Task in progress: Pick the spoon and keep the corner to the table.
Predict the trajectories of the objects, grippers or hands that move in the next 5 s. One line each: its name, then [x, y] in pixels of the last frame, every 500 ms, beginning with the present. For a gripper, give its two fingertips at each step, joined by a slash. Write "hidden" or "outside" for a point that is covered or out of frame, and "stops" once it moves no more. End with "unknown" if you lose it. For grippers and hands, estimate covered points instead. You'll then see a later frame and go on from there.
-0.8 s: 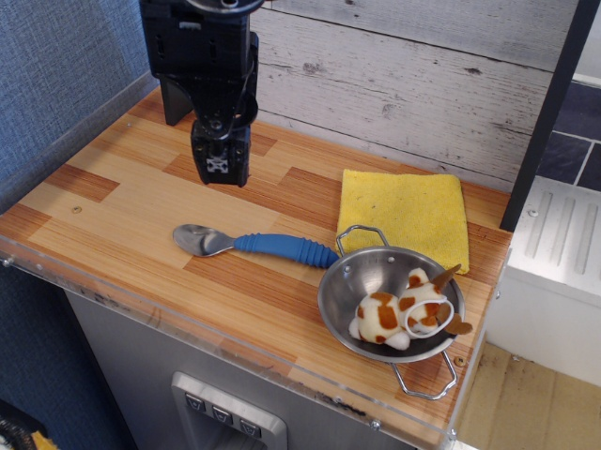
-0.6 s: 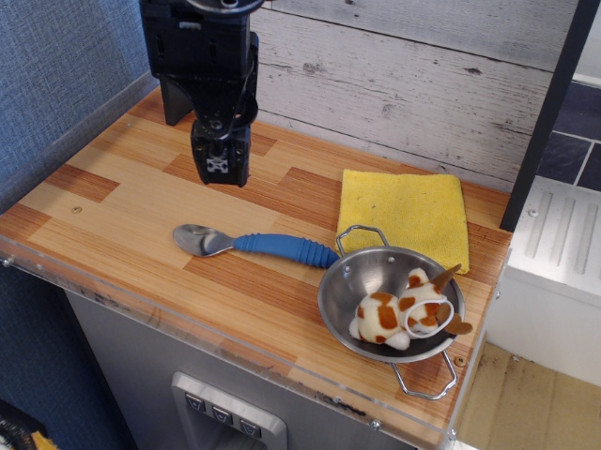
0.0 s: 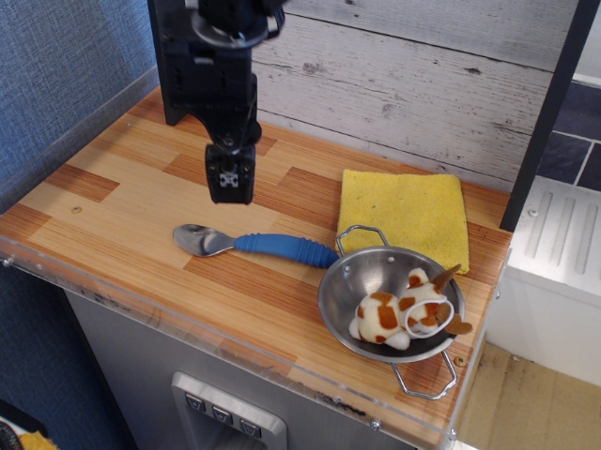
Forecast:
spoon with blue handle: [256, 245] [256, 245] [256, 245] [259, 241] [253, 249] [236, 221] [221, 152] [217, 125] [207, 128] [202, 138] [201, 145]
black robot gripper: [232, 202]/[237, 169] [245, 232]/[251, 199] [262, 261]/[270, 228] [271, 264]/[277, 244] [268, 270]/[273, 253] [252, 241]/[256, 225] [237, 169]/[239, 154] [234, 141]/[236, 127] [224, 141]/[227, 129] [219, 151]/[222, 138] [218, 159]/[221, 142]

